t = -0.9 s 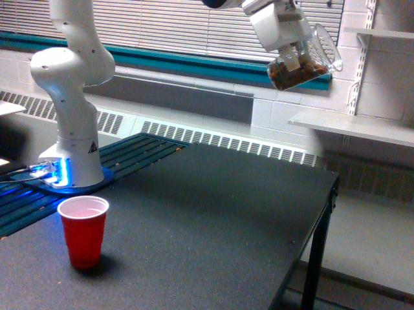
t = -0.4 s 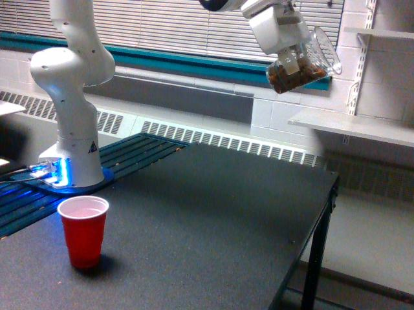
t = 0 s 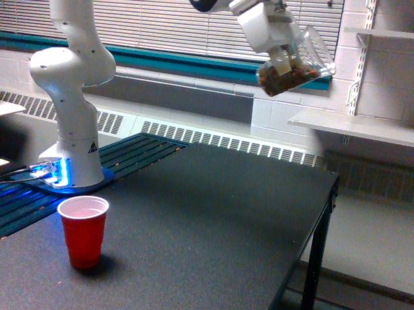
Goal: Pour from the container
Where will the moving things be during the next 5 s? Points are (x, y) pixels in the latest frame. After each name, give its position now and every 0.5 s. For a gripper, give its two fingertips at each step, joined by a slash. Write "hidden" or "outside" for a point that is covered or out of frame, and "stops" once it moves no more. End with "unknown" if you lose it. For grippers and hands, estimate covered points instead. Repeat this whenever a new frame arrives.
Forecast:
clear plastic container: (296, 65) (250, 70) (195, 75) (149, 87) (111, 99) (85, 112) (65, 119) (55, 124) (53, 129) (50, 133) (47, 136)
brown almonds: (285, 79) (237, 87) (184, 93) (137, 103) (99, 113) (73, 123) (55, 128) (45, 132) (44, 137) (42, 141) (41, 145)
gripper: (287, 79)/(289, 79) (235, 87)/(237, 87) (180, 95)/(183, 95) (129, 109)/(132, 109) (101, 115)/(105, 115) (76, 124)/(79, 124) (55, 130)/(58, 130) (44, 134)/(47, 134) (38, 136)/(41, 136) (39, 141)/(42, 141) (39, 144)/(43, 144)

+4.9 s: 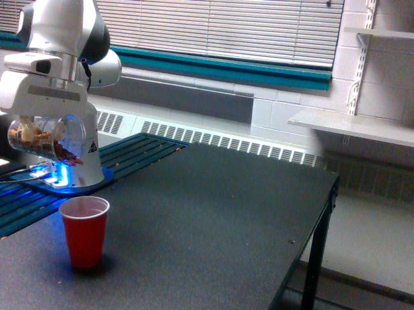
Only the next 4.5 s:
clear plastic container: (48, 136) (45, 136) (43, 137) (43, 137) (41, 138) (41, 136) (40, 134) (39, 133) (37, 131) (36, 129)
brown almonds: (41, 145) (38, 144) (37, 145) (38, 146) (38, 147) (39, 148) (40, 148) (38, 147) (46, 150) (58, 155)
gripper: (40, 144)/(43, 144) (36, 143)/(39, 143) (34, 143)/(37, 143) (36, 143)/(38, 143) (32, 142)/(35, 143) (34, 142)/(37, 142) (34, 139)/(37, 140) (32, 139)/(35, 139) (32, 137)/(35, 137) (31, 134)/(33, 134)

